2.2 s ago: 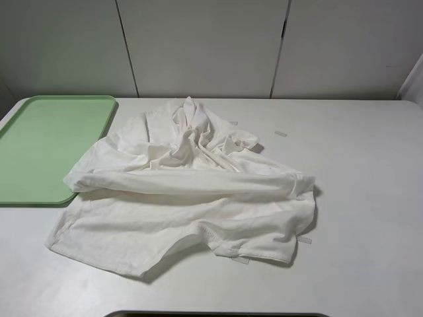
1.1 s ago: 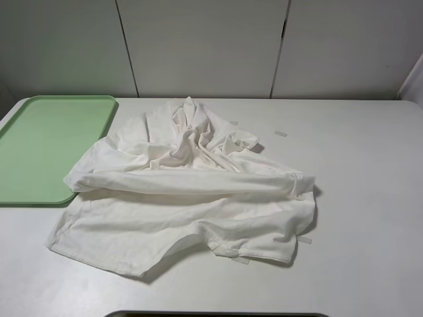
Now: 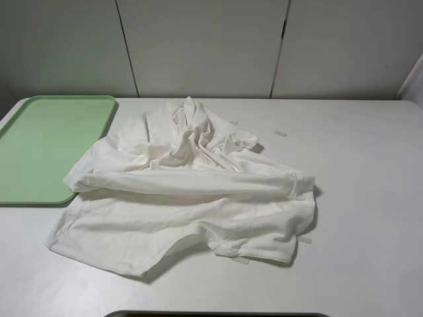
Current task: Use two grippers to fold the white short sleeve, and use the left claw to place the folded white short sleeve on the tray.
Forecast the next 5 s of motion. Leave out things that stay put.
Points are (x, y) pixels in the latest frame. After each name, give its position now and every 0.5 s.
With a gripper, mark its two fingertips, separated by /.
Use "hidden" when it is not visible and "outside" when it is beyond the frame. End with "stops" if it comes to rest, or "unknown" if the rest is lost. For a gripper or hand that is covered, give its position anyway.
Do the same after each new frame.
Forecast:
left gripper: outside outside (20, 184)/(0, 135) (32, 185)/(17, 136) (51, 186)/(44, 137) (70, 187)/(71, 138) (82, 192)/(84, 147) (91, 195)/(94, 154) (93, 196)/(97, 158) (96, 197)/(99, 162) (98, 195)/(101, 171)
right gripper: outside (383, 141)/(422, 92) (335, 171)/(364, 119) (295, 195)/(312, 141) (285, 201)/(295, 146) (275, 206)/(278, 153) (265, 210)/(267, 163) (256, 213)/(258, 171) (255, 213)/(256, 173) (254, 213)/(255, 174) (254, 208)/(255, 182)

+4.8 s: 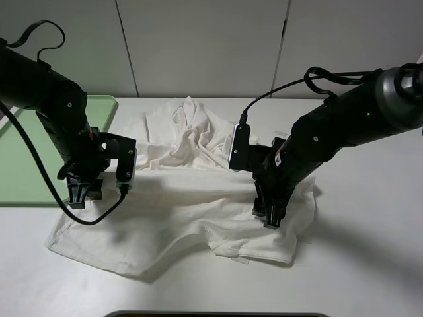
white short-sleeve shirt: (182, 189) (182, 189) (184, 188) (189, 182) (197, 165) (201, 129) (208, 96) (211, 83) (210, 88) (210, 100) (210, 118)
left gripper: (97, 197)/(101, 165) (98, 188)/(100, 184) (95, 172)/(96, 167) (88, 157)/(89, 153) (77, 137)/(77, 132) (35, 103)/(36, 98) outside outside outside outside outside
right gripper: (254, 213)/(254, 176) (255, 198)/(255, 194) (258, 185)/(259, 181) (263, 163)/(264, 159) (280, 131)/(281, 126) (303, 97)/(305, 91) outside outside outside outside outside

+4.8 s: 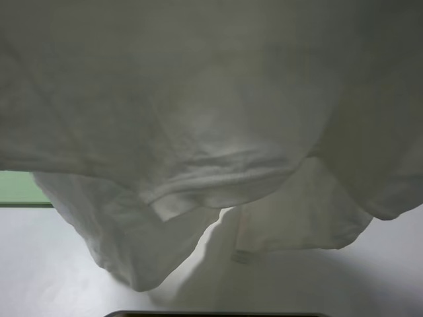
white short-sleeve shirt: (210, 116) (210, 124) (195, 125) (199, 124) (202, 129) (200, 142) (199, 155) (202, 167) (202, 176) stops
left gripper: outside outside outside outside (103, 66)/(105, 62) (99, 101)/(100, 97) (94, 133)/(97, 129) (97, 151)/(101, 143) (105, 156)/(109, 137) (60, 145)/(65, 129) (8, 131)/(15, 122)
right gripper: outside outside (360, 3)/(361, 1) (317, 14)/(318, 11) (282, 35)/(283, 31) (286, 76)/(287, 72) (291, 111)/(292, 107) (296, 129)/(302, 124) (301, 141)/(318, 132) (299, 135)/(321, 125) (293, 125)/(318, 114)

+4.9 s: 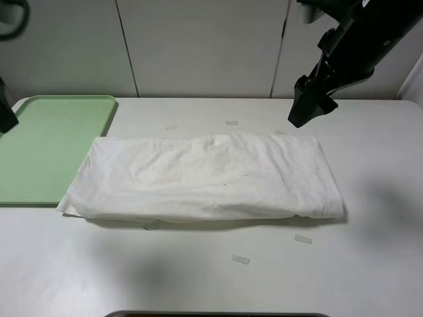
right gripper: (294, 125)/(319, 114) (288, 125)/(316, 111) (284, 125)/(317, 107) (282, 123)/(322, 104) (280, 120)/(325, 103) (281, 118)/(327, 102) (295, 139)/(338, 121) (303, 166)/(342, 151) (313, 172)/(352, 161) (309, 179)/(346, 169) (314, 177)/(325, 174)

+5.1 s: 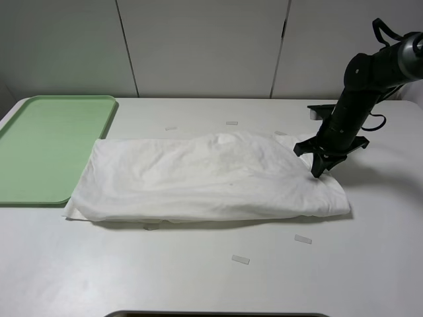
white short-sleeve shirt: (207, 178) (214, 179) (251, 172) (282, 166) (303, 163) (319, 161) (310, 165) (301, 168) (297, 169) (294, 170) (292, 171)
right gripper: (315, 176)/(319, 174) (324, 175)/(328, 173) (356, 148)/(360, 146) (382, 127)/(386, 126) (401, 117)/(405, 116) (409, 111)/(414, 110) (377, 123)/(382, 123) (346, 136)/(350, 135) (347, 136)/(369, 131) (350, 136)/(391, 127) (371, 136)/(419, 125)

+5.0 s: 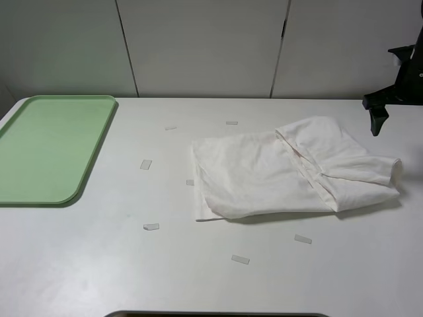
right gripper: (375, 135)/(422, 125) (375, 170)/(422, 158) (375, 190)/(421, 178) (372, 169)/(415, 157) (370, 148)/(410, 135) (389, 125)/(415, 116) outside outside outside outside outside

